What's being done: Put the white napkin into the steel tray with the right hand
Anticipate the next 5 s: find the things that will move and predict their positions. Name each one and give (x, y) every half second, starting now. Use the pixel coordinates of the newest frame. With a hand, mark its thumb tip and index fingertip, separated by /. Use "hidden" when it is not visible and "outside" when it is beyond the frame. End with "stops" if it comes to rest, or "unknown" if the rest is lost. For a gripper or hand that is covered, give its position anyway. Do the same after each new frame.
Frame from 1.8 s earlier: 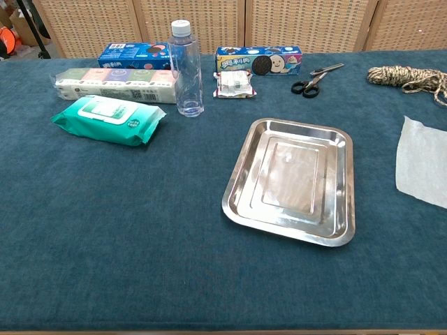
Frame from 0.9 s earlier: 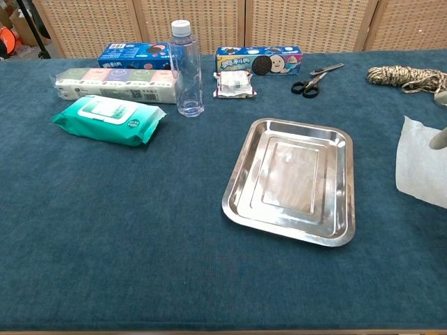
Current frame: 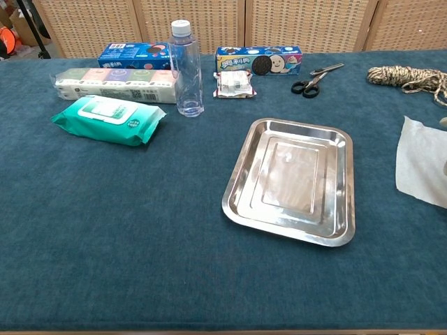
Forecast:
white napkin: (442, 166) (442, 166) (442, 166) (441, 159) (440, 154) (440, 151) (437, 137) (412, 96) (360, 68) (324, 55) (313, 95)
right robot hand: (446, 171)/(441, 122) (446, 172)/(439, 124) (446, 174)/(437, 126) (446, 174)/(436, 127) (446, 172)/(434, 126) (446, 167)/(436, 124) outside outside outside outside (330, 64)/(331, 61)

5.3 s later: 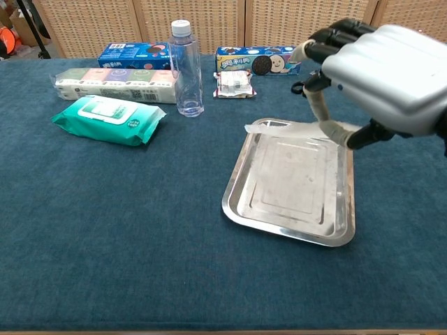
white napkin: (305, 131) (286, 145) (291, 156) (300, 172) (301, 172) (301, 172) (301, 172) (301, 172) (301, 172) (302, 172) (302, 187)
steel tray: (292, 180) (292, 180) (292, 180) (292, 180) (292, 180) (292, 180) (292, 180) (292, 180) (292, 180) (292, 180) (303, 185)
right robot hand: (322, 125)/(325, 122) (298, 165)/(302, 160) (320, 185)/(323, 181) (327, 215)/(330, 210) (336, 221)/(290, 157) (349, 170)/(301, 143) (371, 137)/(335, 164) (366, 156)/(341, 177) (365, 176)/(346, 190) (357, 191)/(338, 201) (358, 209)/(346, 220)

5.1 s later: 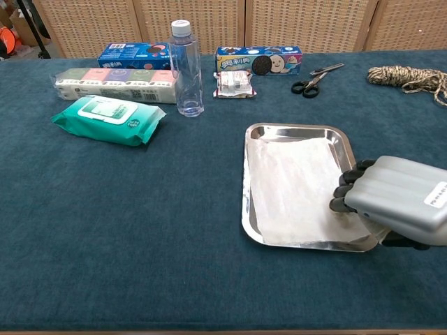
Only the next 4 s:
white napkin: (302, 190) (297, 190) (297, 188) (297, 188) (297, 188) (297, 188) (305, 184) stops
right robot hand: (358, 213)/(347, 223) (348, 208)/(333, 218) (320, 179)/(302, 192) (266, 144)/(254, 162) (270, 155)/(262, 167) (275, 156)/(268, 167) (286, 150)/(282, 162) (291, 133)/(278, 134) (308, 101)/(273, 63)

